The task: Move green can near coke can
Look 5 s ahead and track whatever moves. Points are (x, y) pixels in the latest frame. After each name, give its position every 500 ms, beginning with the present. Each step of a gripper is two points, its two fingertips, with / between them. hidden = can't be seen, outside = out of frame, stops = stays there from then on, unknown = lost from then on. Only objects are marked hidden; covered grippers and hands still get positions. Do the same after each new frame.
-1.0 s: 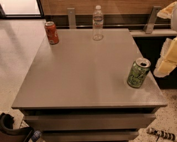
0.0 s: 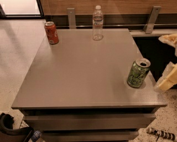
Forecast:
green soda can: (139, 73) (139, 73) (139, 73) (139, 73) (139, 73) (139, 73) (139, 72) (138, 72) (137, 72) (122, 56) (98, 44)
robot gripper: (155, 89)/(159, 39) (150, 94)/(160, 50) (146, 100)/(160, 61) (140, 97)/(155, 61) (135, 94)/(151, 60) (131, 89)/(146, 62) (129, 80)/(143, 68) (129, 80)/(142, 68) (129, 79)/(141, 67) (113, 63)/(123, 52) (90, 51)/(99, 41)

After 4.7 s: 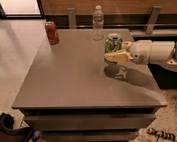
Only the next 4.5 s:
green soda can: (113, 49) (90, 42) (79, 39) (74, 37) (71, 35) (69, 34) (68, 34) (68, 36) stops
robot gripper: (105, 56)/(114, 45) (83, 48)/(91, 39) (72, 44)/(80, 36) (68, 43)/(75, 34) (65, 41)/(71, 33) (63, 39)/(69, 31) (63, 39)/(68, 31) (62, 40)/(68, 33) (62, 40)/(67, 32) (60, 43)/(68, 30)

